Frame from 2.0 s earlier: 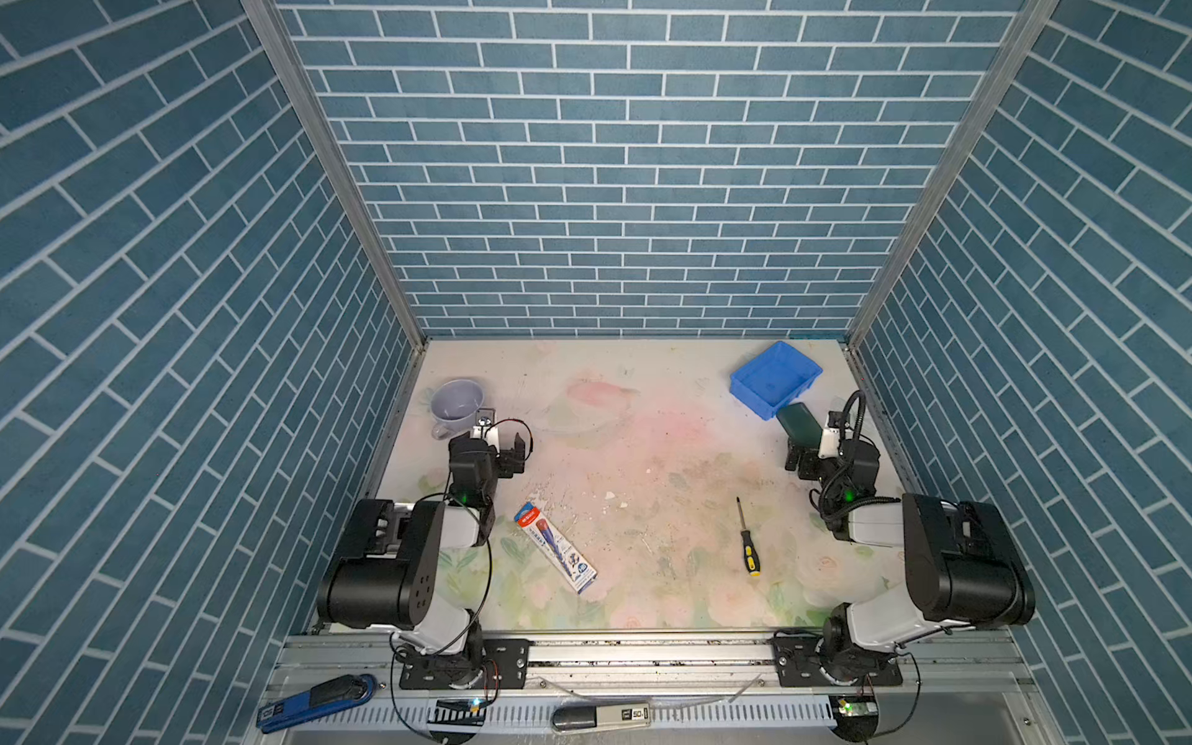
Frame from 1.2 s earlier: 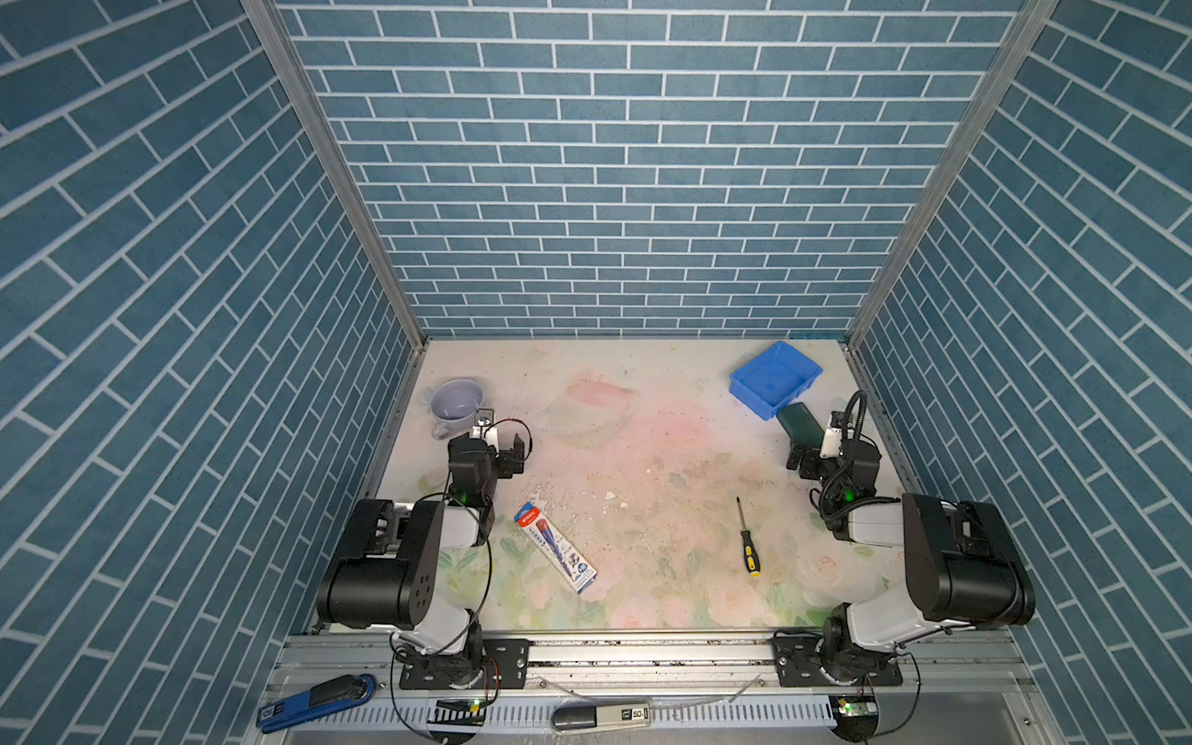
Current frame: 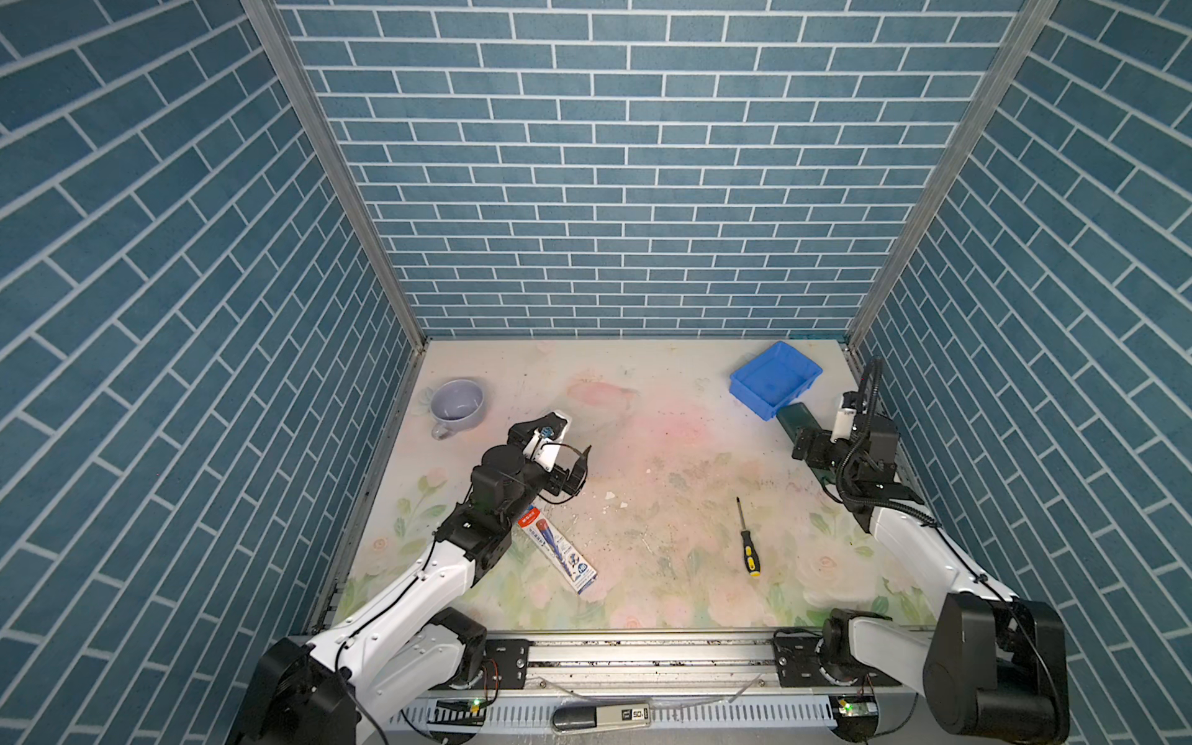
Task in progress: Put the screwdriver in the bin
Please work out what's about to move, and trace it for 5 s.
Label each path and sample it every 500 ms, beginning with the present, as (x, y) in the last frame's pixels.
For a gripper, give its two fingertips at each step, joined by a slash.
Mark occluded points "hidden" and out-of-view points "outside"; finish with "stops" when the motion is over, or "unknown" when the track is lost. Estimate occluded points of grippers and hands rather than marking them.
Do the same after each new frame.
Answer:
black and yellow screwdriver: (747, 536) (747, 536) (747, 536) (747, 536) (747, 536) (749, 532) (759, 509) (767, 457) (768, 417) (785, 391) (806, 376)
left gripper: (553, 413)/(590, 447) (585, 436)/(617, 482) (594, 448)/(624, 498) (604, 460)/(631, 514) (607, 464)/(633, 520) (612, 466)/(636, 522) (618, 464)/(642, 522) (633, 443)/(661, 495) (653, 418)/(685, 468) (668, 406)/(701, 451) (680, 396)/(714, 441)
right gripper: (799, 434)/(842, 428) (752, 462)/(793, 458) (746, 498)/(781, 495) (740, 534)/(768, 532) (739, 546)/(758, 544) (743, 541)/(758, 540) (751, 516)/(766, 516) (760, 465)/(775, 465) (759, 422)/(774, 424) (776, 394)/(790, 398) (796, 378)/(810, 384)

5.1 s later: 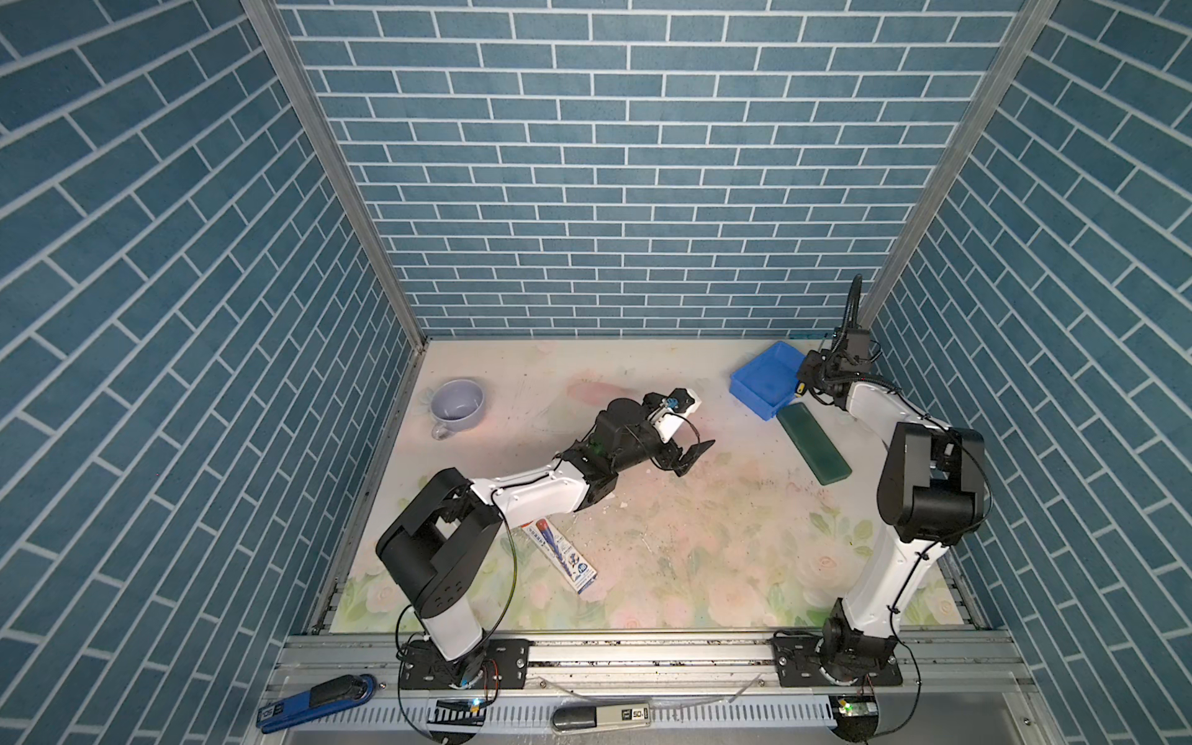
black and yellow screwdriver: (808, 374) (802, 367) (795, 366) (784, 370) (773, 376) stops
left gripper: (682, 395)/(715, 440) (678, 400)/(710, 447) (677, 402)/(708, 448) (674, 406)/(704, 454) (673, 407)/(703, 454) (671, 408)/(700, 454) (637, 404)/(671, 446) (555, 402)/(595, 435) (483, 430)/(536, 440) (464, 438)/(520, 440) (460, 434)/(516, 432)
right gripper: (799, 376)/(812, 382) (793, 368)/(805, 374) (788, 366)/(799, 373) (778, 369)/(790, 375) (769, 368)/(784, 378) (767, 363)/(788, 382) (780, 358)/(800, 378) (796, 401)/(827, 411) (799, 447)/(843, 447) (793, 450)/(840, 449) (788, 447)/(835, 445)

